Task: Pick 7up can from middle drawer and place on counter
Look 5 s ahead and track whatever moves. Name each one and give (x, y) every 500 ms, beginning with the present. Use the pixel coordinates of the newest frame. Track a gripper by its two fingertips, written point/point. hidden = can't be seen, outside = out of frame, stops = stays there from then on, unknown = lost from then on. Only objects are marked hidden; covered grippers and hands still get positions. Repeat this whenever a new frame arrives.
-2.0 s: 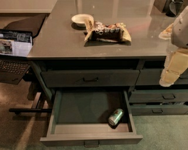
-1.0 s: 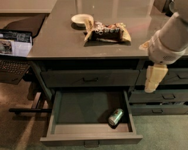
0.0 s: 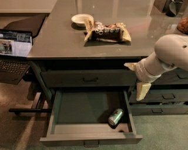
green 7up can: (116, 117) (116, 117) (116, 117) (116, 117) (116, 117) (116, 117) (116, 117) (116, 117) (116, 117) (116, 116) (116, 112)
robot gripper: (124, 64)/(139, 100) (120, 73)/(140, 104) (118, 76)/(141, 106) (118, 83)/(139, 110) (116, 90)/(137, 115) (112, 98)/(128, 118) (111, 106)/(122, 120) (112, 108)/(122, 121) (113, 111)/(121, 121) (113, 110)/(121, 120) (113, 105)/(121, 116)

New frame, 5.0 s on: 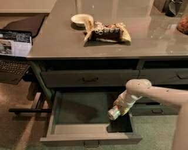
green 7up can: (116, 112) (117, 102) (118, 91) (122, 79) (124, 74) (126, 73) (127, 72) (127, 72) (127, 66) (118, 54) (108, 44)
robot gripper: (113, 105)/(121, 116) (114, 95)/(123, 106) (115, 83)/(125, 94) (120, 70)/(130, 82) (122, 65)/(133, 77) (124, 64)/(135, 76) (125, 64)/(136, 76) (124, 63)/(136, 75) (123, 56)/(137, 69) (115, 45)/(129, 56) (105, 36)/(117, 47)

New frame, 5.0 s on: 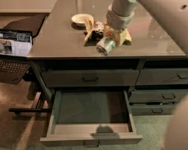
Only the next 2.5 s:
green 7up can: (108, 44) (109, 44) (112, 42) (115, 40) (117, 39) (118, 39)
robot gripper: (105, 36)/(117, 47) (107, 38)/(117, 50) (111, 38)/(119, 50) (114, 37)/(121, 50) (116, 36)/(123, 49) (117, 36)/(123, 49)

